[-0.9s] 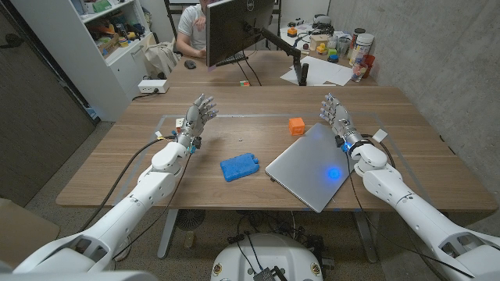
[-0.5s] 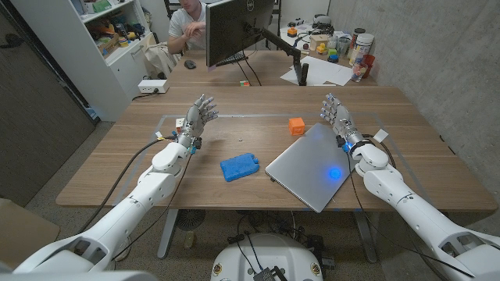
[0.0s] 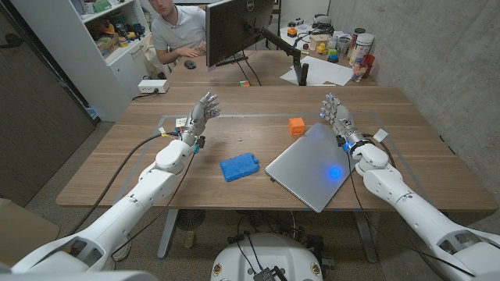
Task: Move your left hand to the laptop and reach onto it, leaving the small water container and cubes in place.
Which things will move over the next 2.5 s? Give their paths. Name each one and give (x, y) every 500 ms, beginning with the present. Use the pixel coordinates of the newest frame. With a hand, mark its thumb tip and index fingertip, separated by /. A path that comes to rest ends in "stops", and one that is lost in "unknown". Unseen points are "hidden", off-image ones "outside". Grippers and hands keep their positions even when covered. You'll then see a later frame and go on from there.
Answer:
left robot hand: (209, 93)/(217, 95) (231, 87)/(237, 87) (247, 91)/(269, 88) (266, 97)/(295, 97) (282, 111)/(309, 117) (292, 125)/(318, 134)

